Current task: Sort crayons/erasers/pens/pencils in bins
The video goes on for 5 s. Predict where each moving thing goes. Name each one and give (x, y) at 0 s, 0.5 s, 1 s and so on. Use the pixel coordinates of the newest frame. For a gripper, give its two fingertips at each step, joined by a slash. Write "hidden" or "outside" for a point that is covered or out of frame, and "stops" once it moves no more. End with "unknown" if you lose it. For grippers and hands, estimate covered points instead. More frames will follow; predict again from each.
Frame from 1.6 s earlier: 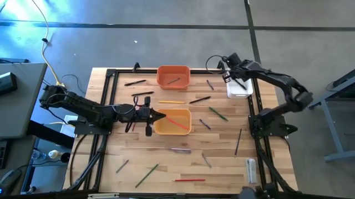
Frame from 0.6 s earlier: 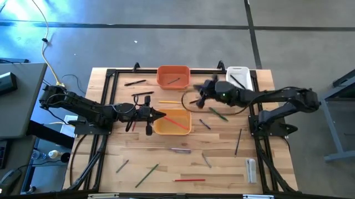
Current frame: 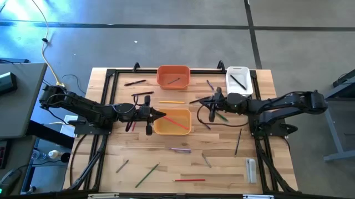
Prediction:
dark purple crayon: (205, 124) (205, 124) (205, 124) (205, 124) (205, 124) (204, 122) (202, 115) hidden hidden hidden hidden
robot's left gripper: (166, 114)/(166, 115) (166, 115)/(166, 115) (166, 115)/(166, 115) (166, 115)/(166, 115) (166, 116)/(166, 116) (167, 113)/(167, 113) (166, 96)/(166, 96) (160, 88)/(160, 88) (159, 89)/(159, 89) stops
robot's right gripper: (199, 102)/(199, 102) (204, 112)/(204, 112) (210, 125)/(210, 125) (208, 127)/(211, 124) (207, 127)/(210, 124) (207, 127)/(207, 127) (205, 115)/(205, 115) (194, 89)/(194, 89) (181, 77)/(181, 77) (181, 79)/(181, 79) (181, 80)/(182, 77)

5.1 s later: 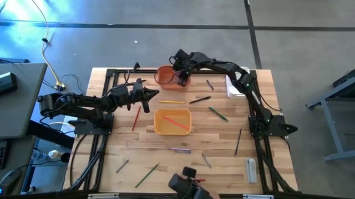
black pen: hidden hidden hidden hidden (143, 93) (143, 93) (142, 92) (141, 93) (155, 100) (169, 107) (181, 113)
robot's left gripper: (159, 91)/(159, 91) (160, 93)/(160, 93) (162, 99)/(162, 99) (151, 92)/(151, 92) (146, 90)/(146, 90) (145, 91)/(145, 94) (145, 93)/(145, 94) (145, 93)/(145, 93) (158, 96)/(158, 97) (176, 105)/(176, 106) (184, 114)/(184, 114)
robot's right gripper: (181, 79)/(182, 76) (182, 72)/(182, 72) (195, 83)/(195, 83) (196, 88)/(196, 88) (196, 88)/(196, 88) (195, 94)/(195, 94) (194, 94)/(194, 94) (194, 94)/(194, 94) (192, 95)/(192, 95) (189, 101)/(189, 98) (187, 111)/(185, 103)

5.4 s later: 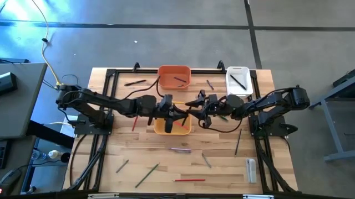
black pen: (187, 116) (191, 105) (197, 92) hidden hidden (235, 84) stops
robot's left gripper: (188, 114)/(188, 115) (188, 111)/(188, 114) (185, 102)/(186, 105) (184, 91)/(184, 91) (177, 77)/(177, 77) (175, 78)/(175, 78) (175, 84)/(175, 84) (175, 91)/(175, 91) (176, 96)/(176, 96) (173, 113)/(173, 114) (161, 140)/(161, 140)
robot's right gripper: (186, 110)/(185, 105) (186, 108)/(185, 107) (196, 87)/(197, 86) (229, 71)/(230, 70) (235, 67)/(236, 67) (235, 72)/(236, 72) (233, 74)/(237, 71) (217, 78)/(219, 77) (203, 94)/(203, 94) (200, 110)/(200, 110) (197, 125)/(197, 125)

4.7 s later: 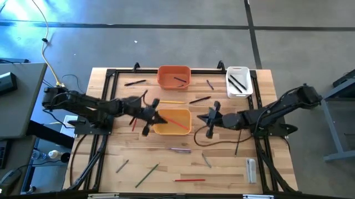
green pencil: (147, 175) (147, 175) (147, 175) (147, 175) (147, 175) (147, 175) (146, 175) (146, 168) (147, 157) (149, 145) (149, 143)
robot's left gripper: (167, 124)/(167, 124) (154, 147)/(154, 147) (142, 158)/(142, 158) (141, 177)/(141, 178) (141, 178)/(142, 184) (142, 176)/(143, 181) (140, 174)/(141, 179) (140, 171)/(140, 172) (143, 162)/(143, 162) (147, 157)/(147, 158) (152, 147)/(151, 152)
robot's right gripper: (197, 117)/(197, 117) (197, 126)/(197, 126) (197, 126)/(197, 126) (197, 127)/(197, 127) (199, 135)/(199, 135) (199, 136)/(199, 136) stops

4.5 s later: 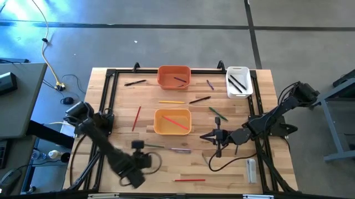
green pencil: (149, 145) (149, 143) (150, 141) (150, 139) (151, 143) (153, 146) (156, 145) (159, 144) (162, 140) stops
robot's left gripper: (147, 157)/(147, 158) (152, 147)/(151, 152) (142, 141)/(141, 144) (144, 135)/(144, 139) (143, 141)/(142, 141) (145, 148)/(145, 148) (149, 152)/(149, 152) (153, 151)/(153, 151) (154, 151)/(154, 151) (152, 153)/(152, 153) (152, 154)/(152, 154)
robot's right gripper: (200, 137)/(200, 137) (200, 139)/(200, 139) (201, 141)/(201, 141) (201, 141)/(201, 141) (199, 142)/(199, 142) (186, 148)/(186, 142) (178, 154)/(178, 145) (173, 153)/(174, 147) (175, 149)/(175, 144) (176, 142)/(177, 137) (176, 141)/(177, 136)

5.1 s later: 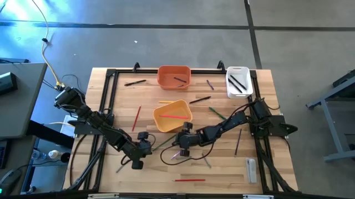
green pencil: (164, 143) (164, 145) (164, 147) (164, 148) (165, 148) (165, 148) hidden hidden (172, 108) (174, 112) (174, 118)
robot's left gripper: (152, 154)/(152, 154) (153, 150)/(153, 154) (154, 149)/(154, 151) (154, 149)/(154, 149) (154, 149)/(154, 149) (154, 149)/(154, 149) (152, 147)/(151, 151) (149, 139)/(149, 140) (151, 133)/(151, 133) (156, 125)/(156, 125) (158, 117)/(158, 117)
robot's right gripper: (176, 142)/(177, 137) (174, 143)/(174, 138) (176, 146)/(176, 141) (182, 148)/(182, 142) (181, 146)/(181, 141) (181, 145)/(181, 144) (181, 145)/(181, 144) (184, 127)/(184, 127) (184, 108)/(184, 108) (186, 114)/(186, 113) (186, 120)/(186, 120)

